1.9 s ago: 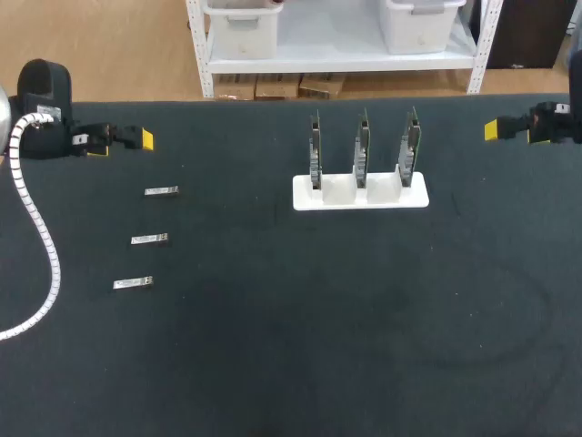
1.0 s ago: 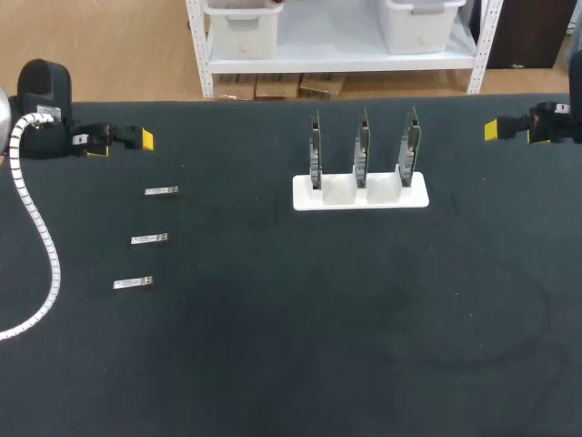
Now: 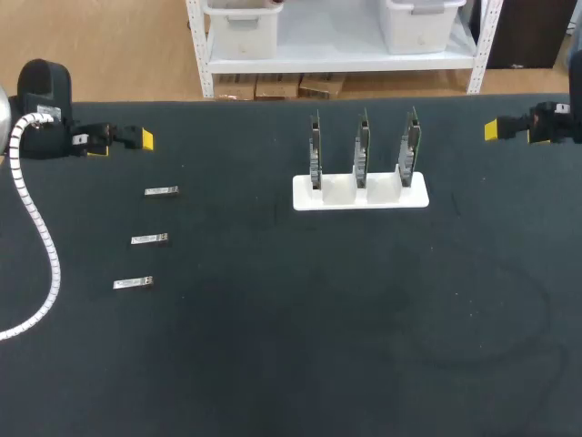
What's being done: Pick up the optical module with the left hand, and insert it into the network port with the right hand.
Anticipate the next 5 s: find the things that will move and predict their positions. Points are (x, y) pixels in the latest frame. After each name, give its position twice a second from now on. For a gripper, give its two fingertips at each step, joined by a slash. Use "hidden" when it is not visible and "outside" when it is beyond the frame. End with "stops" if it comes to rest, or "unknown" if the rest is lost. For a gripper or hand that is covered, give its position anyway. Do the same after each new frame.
robot's left gripper: (106, 150)/(148, 144) (102, 144)/(145, 148) (106, 134)/(144, 161) (114, 138)/(139, 170) (123, 149)/(146, 180) (119, 156)/(137, 192) (131, 166)/(140, 205) (140, 175)/(147, 212) (148, 180)/(151, 218) (150, 178)/(153, 215) (150, 177)/(153, 213)

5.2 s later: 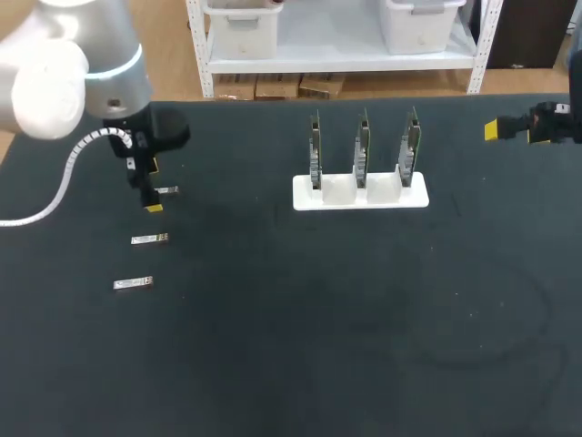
silver optical module: (162, 191) (162, 191) (162, 191) (163, 189) (167, 167) (165, 118) (166, 83) (189, 75) (217, 74) (247, 73) (286, 73)
robot's left gripper: (152, 173)/(155, 208) (149, 178)/(153, 212) (149, 180)/(154, 214) (149, 190)/(152, 205) (156, 181)/(157, 185) (160, 122)/(162, 124) (144, 101)/(146, 103) (183, 90)/(185, 92) (235, 85)/(237, 87) (241, 95)/(243, 97) (282, 89)/(283, 92)

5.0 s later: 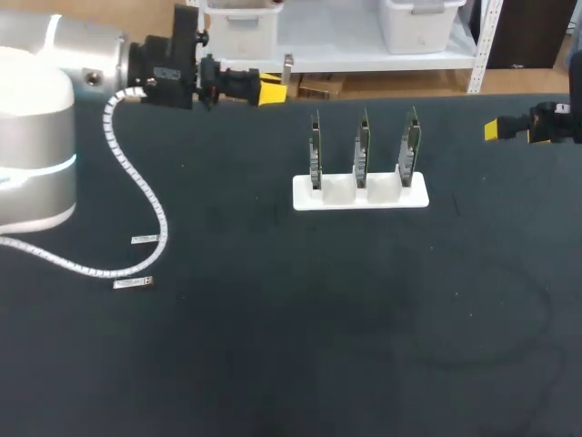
silver optical module: (286, 73) (302, 74) (309, 80) (319, 83) (322, 84) (323, 86) (322, 89) stops
robot's left gripper: (282, 89)/(283, 92) (298, 87)/(299, 91) (307, 92)/(307, 96) (319, 97)/(319, 101) (319, 98)/(320, 102) (319, 98)/(319, 102) (318, 101)/(319, 105) stops
robot's right gripper: (489, 135)/(529, 138) (489, 135)/(529, 138) (489, 135)/(529, 138) (489, 135)/(529, 138) (489, 135)/(529, 138) (489, 135)/(529, 138) (489, 135)/(529, 138) (489, 135)/(529, 138) (489, 135)/(529, 137) (445, 112)/(480, 95) (440, 114)/(466, 94)

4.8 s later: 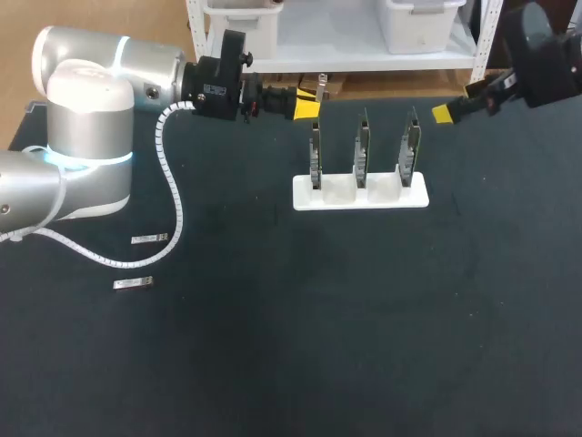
robot's right gripper: (438, 115)/(467, 94) (438, 113)/(459, 91) (384, 103)/(391, 71) (365, 93)/(365, 62) (345, 96)/(340, 70) (340, 91)/(336, 66) (330, 95)/(328, 69) (327, 95)/(324, 69) (323, 93)/(318, 68) (318, 92)/(314, 68) (317, 87)/(314, 74)

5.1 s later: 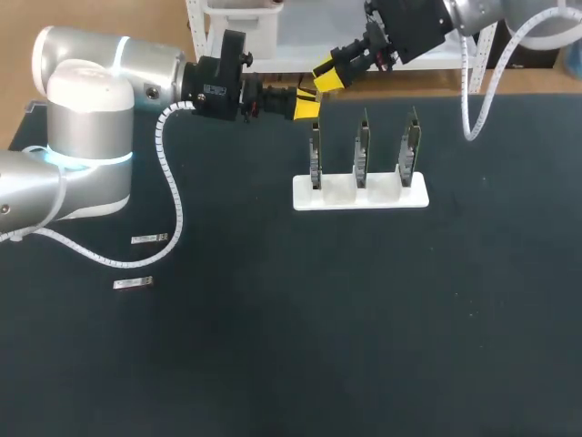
robot's left gripper: (317, 105)/(317, 108) (317, 101)/(318, 112) (318, 94)/(318, 123) (304, 91)/(305, 125) (288, 96)/(293, 133) (282, 105)/(290, 140) stops

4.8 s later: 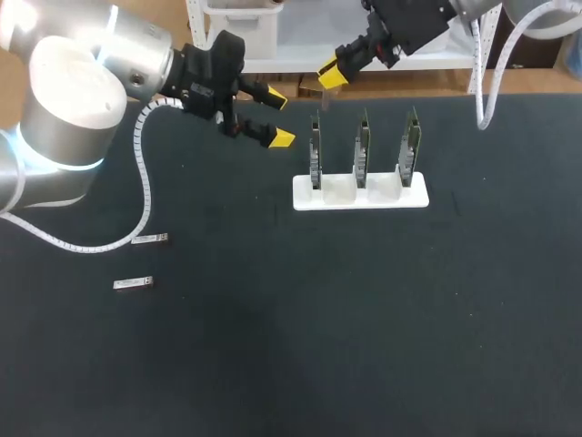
silver optical module: (326, 94) (323, 98) (321, 103) (318, 107) (315, 110) stops
robot's right gripper: (323, 82)/(322, 77) (321, 88)/(321, 83) (321, 93)/(320, 88) (313, 95)/(313, 90) (312, 100)/(311, 95) stops

